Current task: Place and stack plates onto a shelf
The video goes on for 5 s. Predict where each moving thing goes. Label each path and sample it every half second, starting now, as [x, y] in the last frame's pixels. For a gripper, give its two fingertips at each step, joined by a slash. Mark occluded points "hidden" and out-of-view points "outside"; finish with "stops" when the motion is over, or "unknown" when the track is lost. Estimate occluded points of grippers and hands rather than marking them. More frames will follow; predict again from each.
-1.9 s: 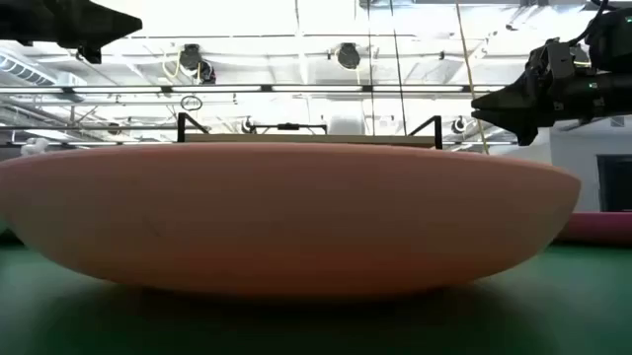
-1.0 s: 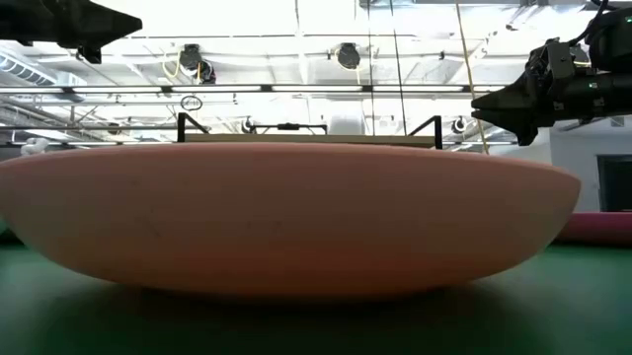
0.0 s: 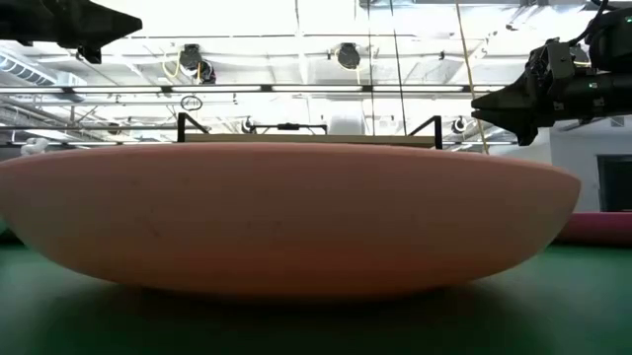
robot's right gripper: [475, 109]/[473, 117] [475, 109]/[473, 117] [475, 109]/[473, 117] [475, 109]/[473, 117] [474, 90]/[472, 102] [472, 93]/[472, 104] [486, 20]/[480, 34] [473, 80]/[466, 93] [491, 72]/[483, 86] [594, 60]/[573, 82] outside

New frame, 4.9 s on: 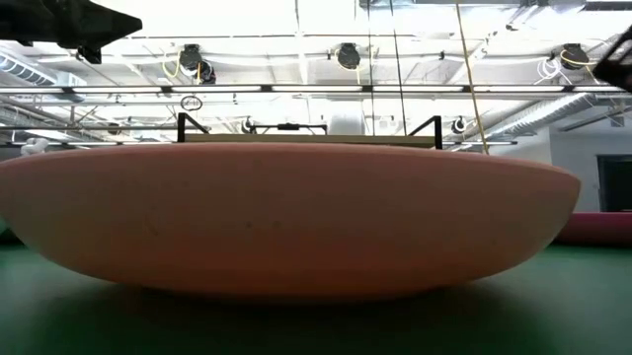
pink plate: hidden hidden hidden hidden hidden hidden [499, 15] [443, 46] [368, 92] [365, 108] [363, 124]
robot's right gripper: outside outside outside outside outside outside outside outside [374, 87]/[374, 87] [370, 128]/[370, 128] [366, 124]/[366, 124]

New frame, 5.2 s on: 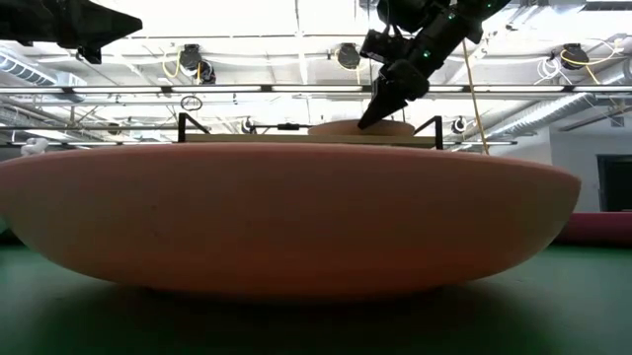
robot's left gripper: [142, 22]/[141, 22] [142, 22]/[141, 22] [142, 22]/[141, 22] [142, 22]/[141, 22] [142, 22]/[141, 22] [142, 22]/[141, 22] [142, 20]/[141, 20] outside outside outside [240, 12]/[240, 12]
robot's right gripper: [367, 124]/[367, 124] [371, 128]/[371, 128] [380, 79]/[380, 80] outside/[399, 6] [445, 5]/[437, 17] outside/[454, 11] [472, 1]/[458, 16] outside/[460, 6] outside/[460, 1] outside outside

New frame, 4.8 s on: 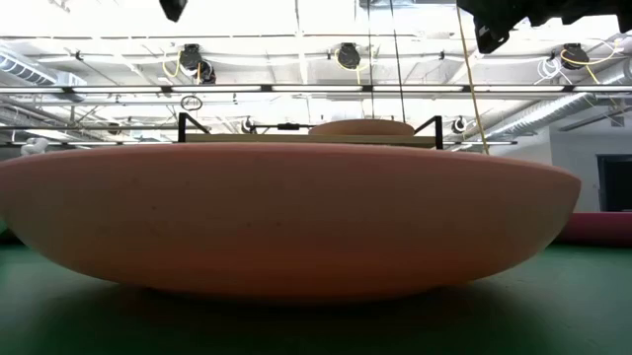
dark green plate: hidden hidden hidden hidden hidden hidden hidden [348, 53] [351, 61] [355, 73] [360, 95]
robot's left gripper: outside [252, 37]/[252, 36] [266, 88]/[261, 86] [236, 178]/[225, 182] [232, 216]/[218, 223] [246, 220]/[234, 227] [245, 217]/[244, 218] [306, 64]/[306, 64] [333, 68]/[333, 69] [327, 80]/[327, 81] [346, 98]/[344, 100]

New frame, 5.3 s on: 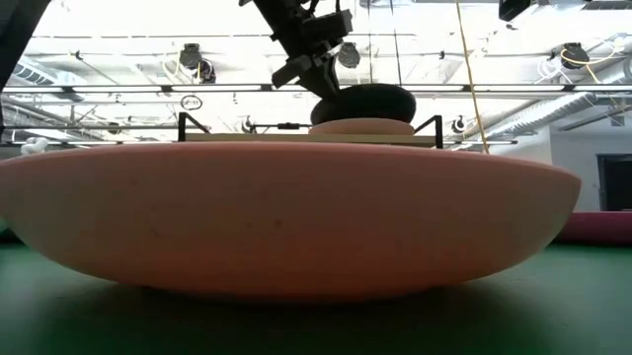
dark green plate: [363, 108] [361, 113] [361, 116] [360, 123] stops
dark green plate: hidden hidden hidden hidden hidden hidden hidden hidden hidden [476, 163] [446, 145]
robot's left gripper: [341, 100]/[340, 102] [338, 100]/[335, 105] [338, 97]/[334, 103] [337, 65]/[335, 72] outside outside outside stops
robot's right gripper: outside outside outside outside [484, 7]/[475, 19] [497, 125]/[493, 128] [489, 181]/[491, 178] [492, 209]/[494, 203] [495, 211]/[496, 210] [474, 168]/[474, 168] [451, 102]/[451, 102]

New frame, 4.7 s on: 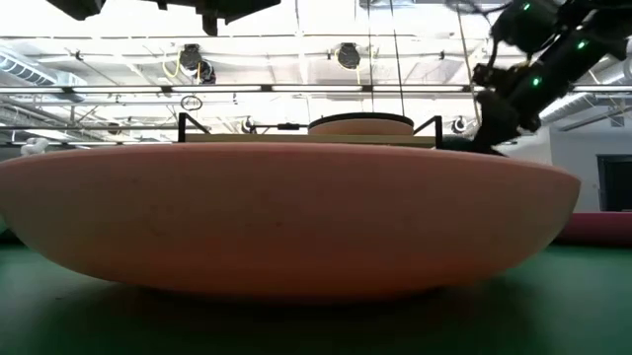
dark green plate: [476, 163] [426, 134] [376, 105] [362, 107] [360, 114] stops
robot's left gripper: outside outside outside outside outside outside [280, 26]/[283, 16] [216, 72]/[216, 66] [134, 144]/[136, 145] [114, 182]/[118, 187] [129, 198]/[135, 202]
robot's right gripper: [469, 142]/[469, 142] [436, 69]/[436, 69] [371, 77]/[371, 77] [362, 101]/[363, 101] [371, 108]/[373, 108] [388, 69]/[391, 70] [431, 4]/[427, 14] outside outside outside outside

